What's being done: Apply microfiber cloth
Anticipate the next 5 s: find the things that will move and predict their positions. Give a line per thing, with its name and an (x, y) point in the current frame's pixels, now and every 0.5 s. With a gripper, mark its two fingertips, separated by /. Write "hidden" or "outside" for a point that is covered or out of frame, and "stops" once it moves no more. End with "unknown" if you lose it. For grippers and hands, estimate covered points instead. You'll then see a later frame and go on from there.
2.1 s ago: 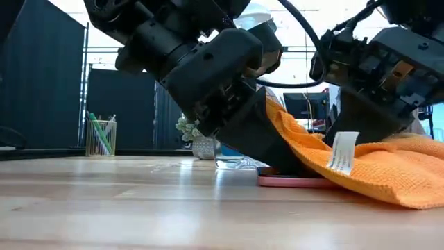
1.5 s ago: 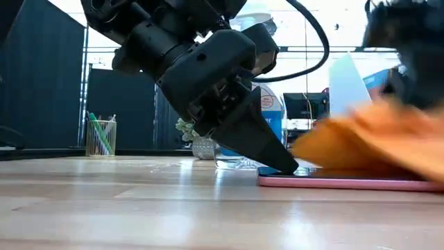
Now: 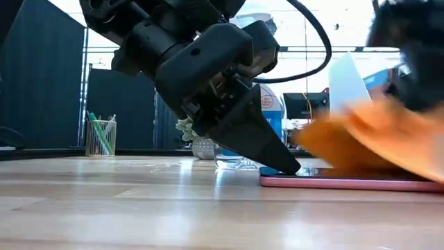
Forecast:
orange microfiber cloth: (395, 141) (368, 149) (400, 153) (410, 157) (386, 162) (371, 165) (371, 165) hidden hidden (424, 160) (422, 147)
pink smartphone: (357, 181) (358, 181) (360, 184) (361, 186) (361, 186) (364, 186) (371, 186) (373, 186) (375, 185) (367, 183) (348, 178)
left gripper: (293, 173)/(298, 167) (293, 174)/(298, 168) (293, 173)/(298, 168) (292, 173)/(298, 167) (292, 173)/(297, 168) (290, 176)/(295, 171) (286, 183)/(291, 178) (293, 166)/(298, 161) (297, 160)/(301, 154) (307, 193)/(313, 184) (294, 159)/(299, 152)
right gripper: (401, 133)/(394, 126) (305, 128)/(300, 122) outside outside outside (355, 163)/(346, 155) (409, 163)/(401, 156) outside outside (422, 153)/(415, 146) outside

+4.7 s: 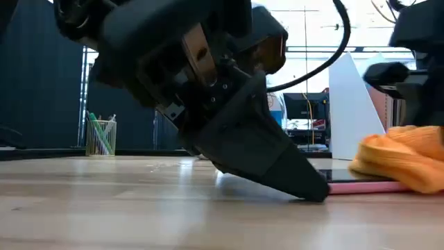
orange microfiber cloth: (413, 158) (429, 140) (429, 168) (410, 145) (385, 97) (359, 148) (382, 175) (363, 172) (346, 163) (356, 159) (377, 160)
pink smartphone: (361, 182) (340, 176) (332, 173) (316, 178) (307, 181) (311, 181) (315, 181) (316, 182) (318, 182) (336, 186) (365, 192)
left gripper: (321, 200)/(327, 190) (276, 131)/(280, 127) (283, 169)/(288, 166) (306, 128)/(310, 122) (308, 126)/(312, 120) (310, 165)/(315, 160) (312, 172)/(317, 167) (312, 173)/(317, 168) (313, 173)/(318, 168) (314, 175)/(319, 170) (315, 178)/(321, 173)
right gripper: (422, 153)/(415, 146) outside outside outside (400, 68)/(393, 61) (343, 136)/(335, 126) (396, 162)/(388, 153) (346, 157)/(339, 147) (316, 137)/(309, 125) (352, 132)/(344, 121) (405, 144)/(397, 133)

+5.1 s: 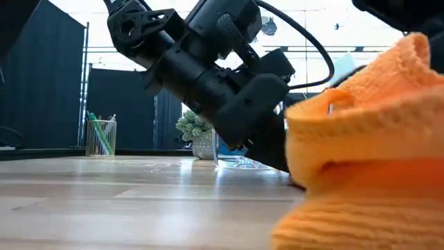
orange microfiber cloth: (382, 160) (399, 90) (382, 147) (423, 149) (391, 95) (413, 54) (388, 103) (388, 156) (382, 163) (388, 160) (399, 146)
pink smartphone: (371, 193) (371, 194) (373, 194) (406, 210) (387, 202) (382, 200) (382, 200) (383, 201) (383, 201) (378, 197) (383, 200)
left gripper: (316, 179)/(321, 174) (340, 125)/(343, 119) (347, 178)/(351, 173) (342, 181)/(346, 175) (331, 143)/(335, 137) (309, 105)/(313, 97) (415, 61)/(421, 47) (443, 191)/(443, 181) stops
right gripper: (416, 146)/(408, 135) outside (385, 142)/(377, 134) outside outside outside (392, 80)/(385, 73) (371, 156)/(364, 148) (354, 160)/(347, 151) (382, 156)/(375, 148) (388, 115)/(382, 106)

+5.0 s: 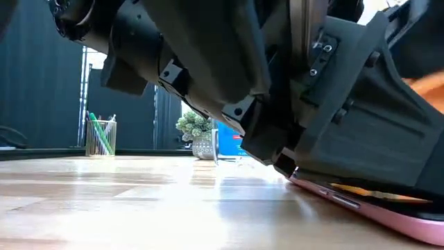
orange microfiber cloth: (399, 146) (391, 156) (385, 160) (382, 160) hidden hidden (437, 49) (409, 143) (402, 174) (406, 142) (410, 99)
pink smartphone: (383, 200) (379, 201) (375, 197) (374, 192) (388, 191) (403, 189) (406, 189) (409, 188) (411, 187) (413, 187) (415, 187)
left gripper: (443, 193)/(443, 183) (443, 194)/(443, 183) (443, 193)/(443, 183) (439, 188)/(439, 177) (416, 164)/(420, 153) (393, 140)/(401, 130) (416, 126)/(422, 118) (419, 162)/(422, 156) (416, 173)/(420, 165) stops
right gripper: (388, 115)/(382, 106) (370, 143)/(363, 135) (371, 153)/(364, 144) (378, 153)/(371, 144) outside outside outside (430, 153)/(425, 144) (425, 160)/(419, 153) outside outside

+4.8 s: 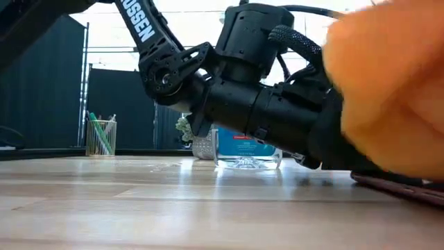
orange microfiber cloth: (406, 94) (417, 107) (427, 118) hidden hidden hidden hidden hidden hidden hidden hidden
pink smartphone: (414, 187) (416, 186) (418, 186) (418, 186) (418, 186) (418, 186) (418, 186) (418, 186) (418, 186) (421, 186) (427, 176)
left gripper: (416, 173)/(419, 165) (416, 173)/(419, 165) (416, 173)/(419, 165) (416, 172)/(419, 164) (420, 165)/(423, 158) (406, 138)/(410, 132) (351, 135)/(358, 129) (341, 174)/(348, 168) (366, 187)/(374, 180) (389, 193)/(396, 185) (408, 199)/(416, 191)

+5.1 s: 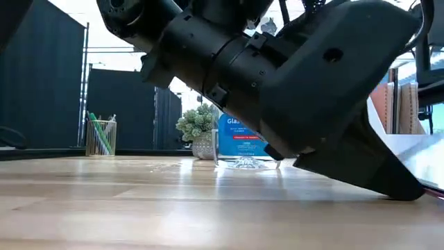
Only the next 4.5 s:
orange microfiber cloth: hidden (443, 170) (442, 161) stops
pink smartphone: (427, 167) (416, 128) (430, 2) hidden (425, 3) hidden hidden hidden hidden hidden
left gripper: (413, 199)/(423, 191) (402, 199)/(413, 189) (322, 58)/(330, 48) (210, 14)/(214, 10) (212, 24)/(224, 18) (207, 20)/(215, 15) (202, 17)/(206, 12) (198, 15)/(201, 10) outside outside

